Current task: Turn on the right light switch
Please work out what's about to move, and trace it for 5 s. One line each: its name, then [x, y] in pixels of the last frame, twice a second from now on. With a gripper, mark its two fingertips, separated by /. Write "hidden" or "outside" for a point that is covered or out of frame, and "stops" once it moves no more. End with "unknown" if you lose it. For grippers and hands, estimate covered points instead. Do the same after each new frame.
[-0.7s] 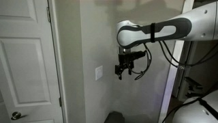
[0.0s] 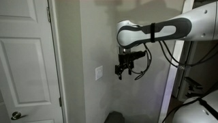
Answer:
black robot gripper: [120, 79]/[130, 74] [119, 79]/[129, 75] [116, 78]/[125, 74] [109, 74]/[116, 71] [105, 72]/[111, 70] [104, 71]/[106, 71] [103, 71]/[104, 71] [102, 71]/[103, 71] [101, 71]/[102, 71] [102, 71]/[102, 71] [103, 72]/[104, 72]

